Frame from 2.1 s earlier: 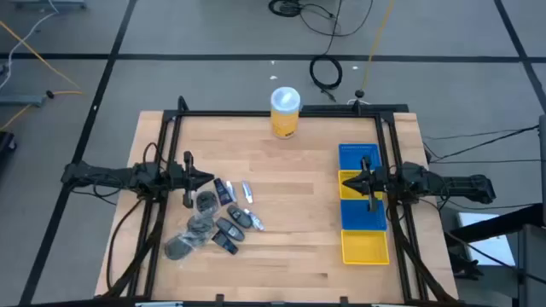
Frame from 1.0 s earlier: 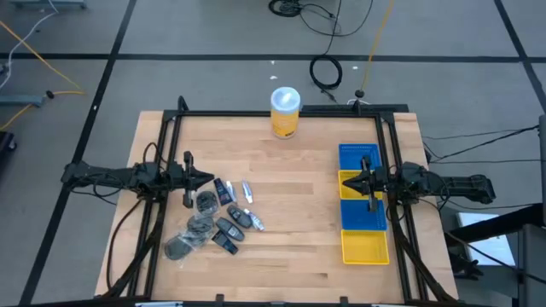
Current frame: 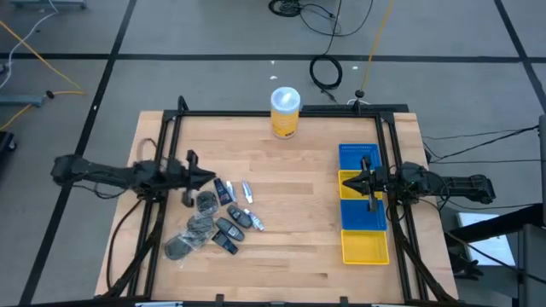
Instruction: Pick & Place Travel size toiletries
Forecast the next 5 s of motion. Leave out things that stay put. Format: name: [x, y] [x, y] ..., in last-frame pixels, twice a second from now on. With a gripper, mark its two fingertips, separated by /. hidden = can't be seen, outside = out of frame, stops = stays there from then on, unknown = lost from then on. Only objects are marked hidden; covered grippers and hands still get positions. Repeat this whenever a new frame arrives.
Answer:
small white toothpaste tube: [247, 192] [247, 192] [247, 192] [250, 194] [254, 199] [254, 200] [252, 198] [248, 197] [263, 197] [284, 197] [290, 190]
robot's left gripper: [219, 176]/[219, 177] [240, 185]/[240, 189] [241, 175]/[238, 186] [246, 177]/[244, 184] [254, 183]/[250, 192] [253, 185]/[256, 193] [254, 184]/[261, 193] [257, 188]/[259, 190] [276, 190]/[276, 191] [293, 195]/[293, 196] [295, 186]/[295, 186]
robot's right gripper: [342, 185]/[342, 184] [342, 185]/[342, 184] [342, 185]/[342, 184] [342, 185]/[342, 184] [342, 185]/[342, 184] [342, 185]/[342, 184] [342, 185]/[342, 184] [342, 185]/[342, 184] [342, 185]/[342, 184] [344, 167]/[344, 167] [341, 183]/[341, 183]

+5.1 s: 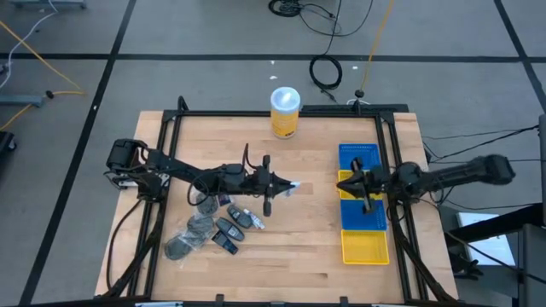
small white toothpaste tube: [291, 188] [291, 187] [292, 188] [292, 188] hidden hidden hidden hidden hidden [355, 155] [355, 155]
robot's left gripper: [295, 185]/[295, 185] [295, 185]/[295, 186] [295, 186]/[295, 186] [295, 185]/[295, 185] [288, 179]/[288, 192] [274, 189]/[275, 203] [278, 202]/[278, 215] [277, 200]/[279, 214] [277, 200]/[278, 214] [261, 208]/[263, 223] [245, 219]/[242, 233]
robot's right gripper: [337, 187]/[336, 186] [299, 197]/[298, 183] [293, 194]/[293, 183] [293, 188]/[293, 187] [302, 184]/[302, 183] [341, 151]/[342, 151] [349, 153]/[349, 152] [349, 155]/[351, 151] [331, 153]/[335, 147] [308, 208]/[307, 201] [293, 222]/[292, 217]

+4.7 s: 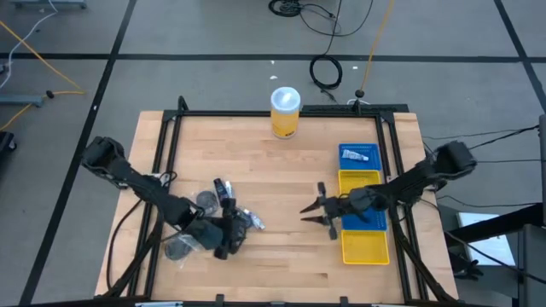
small white toothpaste tube: [254, 219] [254, 219] [254, 219] [257, 218] [258, 217] hidden hidden hidden hidden [265, 208] [265, 208]
grey deodorant bottle: [240, 216] [240, 216] hidden hidden [245, 216] [257, 212] [270, 207] [291, 210] [325, 223] [358, 235] [364, 241]
robot's left gripper: [248, 223]/[246, 238] [245, 214]/[241, 228] [240, 211]/[235, 227] [233, 214]/[230, 225] [257, 215]/[256, 226] [273, 205]/[273, 216] [277, 200]/[277, 212] [280, 203]/[278, 217] [274, 196]/[272, 217] stops
robot's right gripper: [300, 218]/[299, 213] [293, 223]/[292, 217] [294, 223]/[293, 218] [294, 223]/[293, 218] [293, 226]/[291, 215] [281, 219]/[279, 200] [278, 215]/[276, 197] [278, 210]/[277, 199] [312, 223]/[311, 212] [361, 240]/[361, 230] [354, 238]/[357, 228]

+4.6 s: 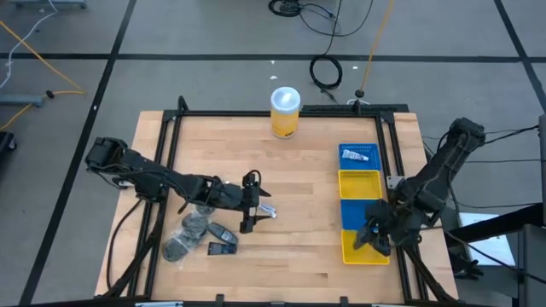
grey deodorant bottle: [365, 238] [364, 242] [363, 246] stops
dark navy tube: hidden hidden hidden hidden [223, 192] [223, 192] [223, 192] [220, 193] [237, 185] [257, 183] [278, 183]
robot's left gripper: [272, 197]/[271, 216] [271, 197]/[271, 216] [271, 197]/[270, 216] [271, 197]/[270, 215] [251, 199]/[253, 216] [223, 192]/[230, 205] [211, 182]/[222, 187] [219, 180]/[227, 185] [243, 174]/[246, 178] [262, 173]/[263, 179] [289, 172]/[291, 178]
robot's right gripper: [362, 241]/[363, 231] [355, 239]/[357, 229] [356, 245]/[359, 231] [362, 254]/[363, 241] [328, 239]/[326, 221] [292, 231]/[290, 216] [289, 231]/[287, 216] [289, 231]/[287, 216] [288, 229]/[287, 214] [280, 209]/[282, 194] [279, 194]/[283, 180]

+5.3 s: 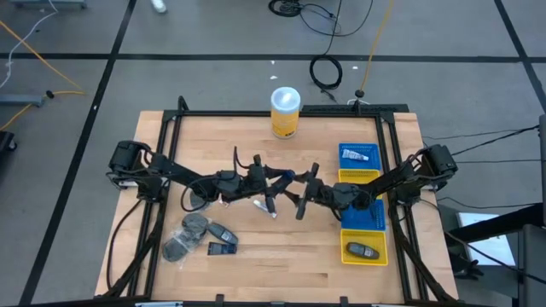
dark navy tube: [282, 182] [282, 185] [340, 190] hidden hidden hidden hidden hidden hidden [361, 181] [361, 181]
robot's left gripper: [290, 171]/[292, 180] [290, 172]/[293, 189] [262, 168]/[270, 189] [260, 176]/[267, 191] [261, 177]/[268, 191] [261, 178]/[268, 191] [261, 178]/[267, 191] [261, 178]/[267, 191] [261, 179]/[267, 192] [259, 195]/[261, 210] [244, 211]/[244, 225]
robot's right gripper: [280, 186]/[284, 175] [282, 185]/[282, 184] [321, 191]/[321, 190] [353, 182]/[354, 181] [359, 175]/[360, 174] [350, 178]/[350, 176] [361, 180]/[361, 179] [369, 182]/[370, 179] [362, 180]/[365, 173] [316, 199]/[317, 192] [310, 232]/[307, 224]

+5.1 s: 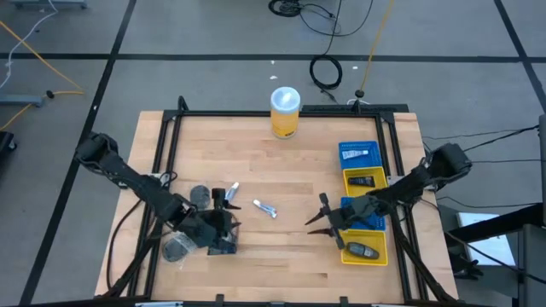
plastic-wrapped black disc: [200, 200] hidden [200, 200] [200, 198] [227, 186] [264, 180] [279, 179] [299, 187] [335, 202] [370, 222] [367, 218]
robot's left gripper: [241, 209]/[241, 222] [193, 185]/[205, 197] [199, 178]/[208, 184] [206, 186]/[207, 186] [241, 171]/[241, 171] [274, 169]/[275, 169] [278, 168]/[278, 168] [276, 174]/[278, 181] [258, 185]/[261, 196] stops
robot's right gripper: [307, 232]/[304, 224] [305, 231]/[303, 224] [305, 231]/[303, 224] [305, 231]/[303, 224] [299, 216]/[298, 208] [281, 192]/[285, 177] [279, 177]/[282, 169] [285, 181]/[285, 181] [342, 200]/[342, 200] [360, 217]/[360, 217] [357, 216]/[357, 216]

